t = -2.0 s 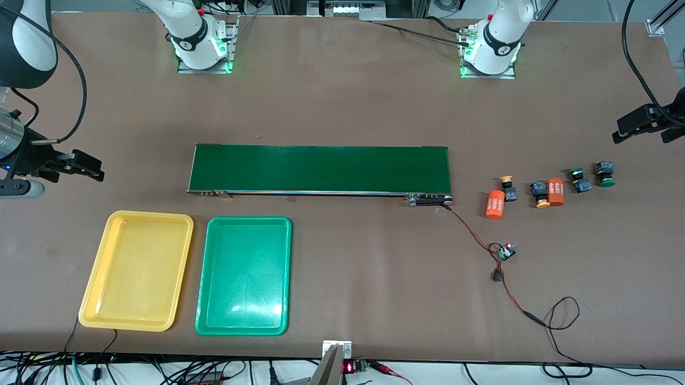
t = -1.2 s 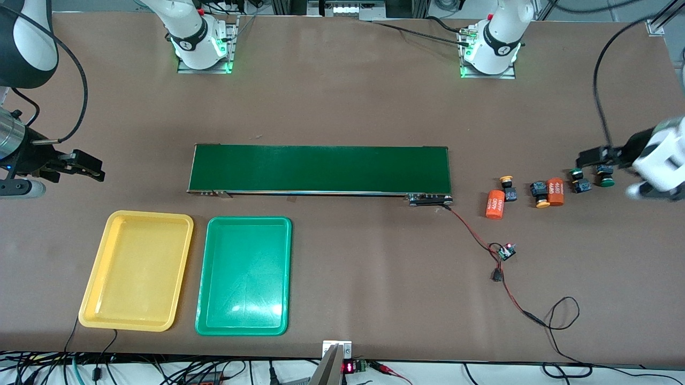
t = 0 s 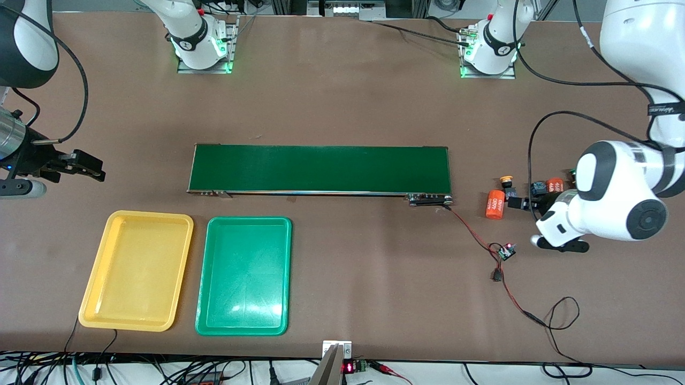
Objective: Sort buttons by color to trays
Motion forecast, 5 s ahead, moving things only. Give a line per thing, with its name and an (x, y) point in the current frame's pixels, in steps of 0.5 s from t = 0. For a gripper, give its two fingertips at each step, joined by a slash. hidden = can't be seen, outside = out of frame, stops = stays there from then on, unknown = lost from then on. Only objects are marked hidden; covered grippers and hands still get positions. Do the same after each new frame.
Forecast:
orange cylinder: (495, 204) (495, 204) (495, 204) (494, 204) (493, 204) (492, 204) (493, 204) (498, 203) (488, 191) (459, 182) (433, 174)
robot's left gripper: (510, 201)/(540, 205) (487, 202)/(514, 205) (484, 200)/(511, 205) (481, 194)/(506, 202) (481, 193)/(506, 202) (483, 199)/(501, 207) (483, 198)/(501, 207) (488, 198)/(501, 204) (475, 173)/(486, 185) (447, 162)/(452, 177) (438, 167)/(437, 182)

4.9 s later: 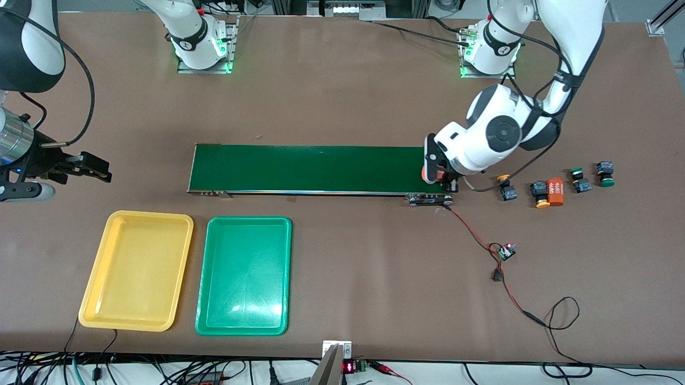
orange cylinder: (433, 174) (430, 170) (428, 172) (425, 172) (421, 172) (416, 172) (411, 172) (407, 172) (403, 171) (398, 171) (394, 171)
yellow-capped push button: (506, 187) (506, 187) (506, 187) (506, 187) (506, 187) (506, 187) (506, 187) (506, 187) (506, 187) (507, 187) (483, 178)
robot's left gripper: (439, 167)/(439, 183) (436, 164)/(435, 179) (434, 163)/(434, 186) (469, 161)/(475, 191) (512, 175)/(533, 198) (506, 185)/(533, 190) (507, 194)/(532, 194) (497, 197)/(522, 196) (492, 190)/(515, 190) (499, 188)/(509, 188) (476, 177)/(488, 179)

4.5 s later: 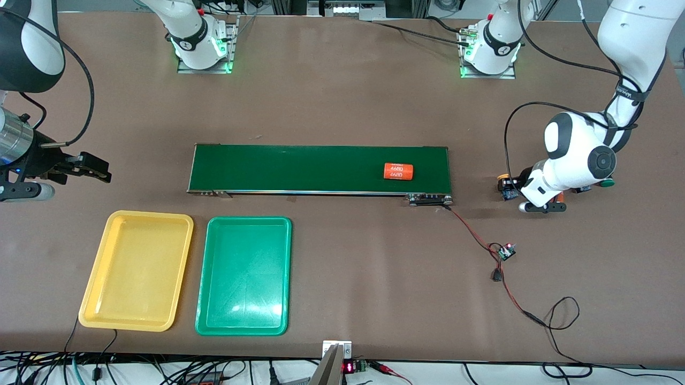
orange cylinder: (398, 171) (394, 171) (390, 171) (386, 171) (381, 170) (378, 170) (374, 170) (370, 170) (365, 170) (361, 169) (356, 169)
yellow-capped push button: (507, 187) (482, 177) (460, 174) (440, 170) (430, 171) (427, 171) (424, 171) (420, 171) (415, 171) (410, 171) (406, 171)
robot's left gripper: (499, 188)/(509, 188) (475, 176)/(486, 178) (455, 171)/(467, 174) (436, 171)/(447, 174) (424, 170)/(439, 175) (439, 167)/(467, 175) (519, 184)/(548, 182) (555, 183)/(582, 178) (535, 187)/(560, 184) (526, 196)/(552, 193) (523, 195)/(547, 193)
robot's right gripper: (67, 181)/(108, 179) (66, 181)/(106, 180) (61, 183)/(102, 182) (61, 183)/(102, 183) (61, 184)/(102, 183) (60, 184)/(101, 183) (60, 184)/(101, 183) (65, 186)/(107, 184) (64, 184)/(105, 181) (69, 179)/(109, 175) (81, 176)/(120, 174)

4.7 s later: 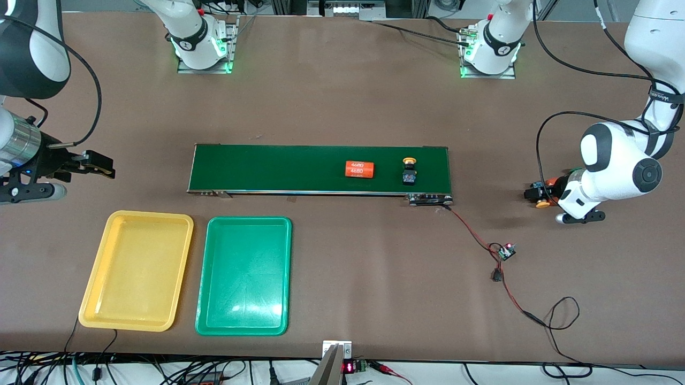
orange cylinder: (360, 169) (355, 169) (350, 168) (346, 168) (342, 167) (337, 167) (332, 167) (328, 167) (324, 167) (319, 167) (314, 167)
yellow-capped push button: (409, 171) (405, 171) (400, 171) (396, 171) (392, 171) (388, 171) (383, 171) (378, 171) (374, 170) (370, 170) (365, 170)
yellow-capped push button: (541, 194) (541, 194) (541, 194) (539, 193) (536, 193) (527, 190) (492, 177) (462, 167) (445, 167) (437, 168) (433, 169)
robot's left gripper: (526, 196)/(551, 193) (523, 195)/(548, 193) (522, 194)/(547, 192) (519, 190)/(543, 189) (526, 189)/(537, 189) (519, 184)/(531, 186) (473, 177)/(485, 182) (459, 166)/(471, 172) (441, 158)/(453, 162) (434, 160)/(446, 164) (428, 161)/(442, 166)
robot's right gripper: (72, 178)/(112, 175) (84, 171)/(122, 171) (82, 153)/(121, 154) (77, 138)/(115, 140) (85, 128)/(122, 128) (107, 117)/(141, 115) (149, 116)/(180, 114) (183, 118)/(217, 119) (194, 126)/(227, 126) stops

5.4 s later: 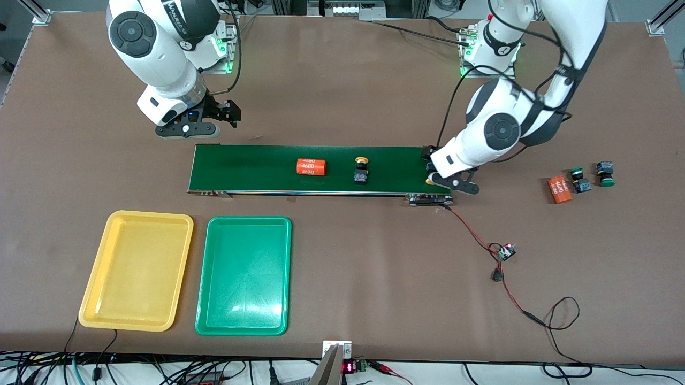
orange cylinder: (310, 167) (306, 167) (302, 167) (298, 167) (294, 167) (290, 167) (285, 167) (281, 167) (277, 167) (273, 167) (268, 167)
yellow-capped push button: (361, 170) (357, 170) (352, 170) (348, 170) (344, 170) (339, 170) (335, 170) (331, 170) (326, 170) (322, 170) (318, 170)
yellow-capped push button: (431, 171) (428, 171) (424, 171) (420, 171) (415, 171) (411, 171) (406, 171) (403, 171) (398, 171) (394, 171) (390, 171)
orange cylinder: (560, 189) (560, 189) (560, 189) (560, 189) (560, 189) (561, 189) (561, 188) (545, 184) (518, 184) (492, 181) (466, 178)
robot's left gripper: (428, 161)/(456, 169) (504, 182)/(532, 180) (550, 183)/(574, 176) (551, 189)/(573, 180) (550, 190)/(574, 183) (551, 192)/(565, 188) (555, 189)/(569, 187) (535, 181)/(550, 185) (515, 176)/(525, 189) (492, 175)/(496, 190) (472, 174)/(472, 190)
robot's right gripper: (199, 126)/(233, 125) (200, 126)/(234, 125) (214, 132)/(248, 129) (222, 132)/(256, 129) (229, 138)/(261, 135) (243, 143)/(274, 141) (257, 146)/(288, 144) (261, 148)/(292, 146) (262, 149)/(293, 148) (270, 154)/(301, 152) (275, 160)/(306, 159)

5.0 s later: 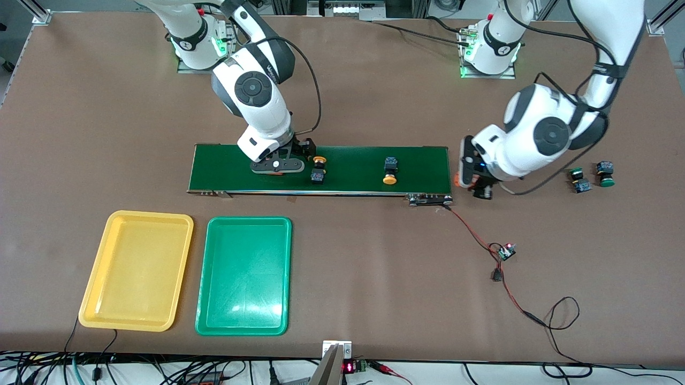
orange cylinder: (268, 167) (263, 167) (259, 166) (256, 166) (251, 166) (247, 166) (243, 166) (239, 166) (236, 166) hidden (229, 166)
yellow-capped push button: (318, 170) (314, 170) (310, 170) (306, 169) (303, 169) (298, 169) (295, 171) (292, 173) (282, 175) (254, 175) (208, 180)
yellow-capped push button: (390, 171) (386, 171) (382, 171) (378, 170) (373, 170) (369, 170) (365, 170) (361, 170) (357, 170) (353, 170) (350, 170)
orange cylinder: (466, 178) (446, 170) (440, 168) (433, 167) (430, 167) (428, 169) (425, 169) (422, 169) (418, 169) (414, 169) (412, 169)
robot's left gripper: (471, 174)/(471, 190) (448, 164)/(448, 179) (443, 161)/(442, 176) (439, 160)/(438, 175) (437, 161)/(437, 176) (436, 153)/(436, 181) (468, 157)/(473, 186) (546, 176)/(565, 205) (566, 182)/(596, 195) (574, 192)/(601, 188) (575, 197)/(599, 191)
robot's right gripper: (275, 160)/(306, 159) (277, 162)/(307, 162) (273, 169)/(303, 170) (281, 171)/(310, 173) (278, 173)/(308, 175) (278, 176)/(307, 178) (277, 177)/(305, 180) (280, 182)/(292, 183) (277, 185)/(290, 185) (249, 186)/(262, 185) (152, 201)/(167, 197)

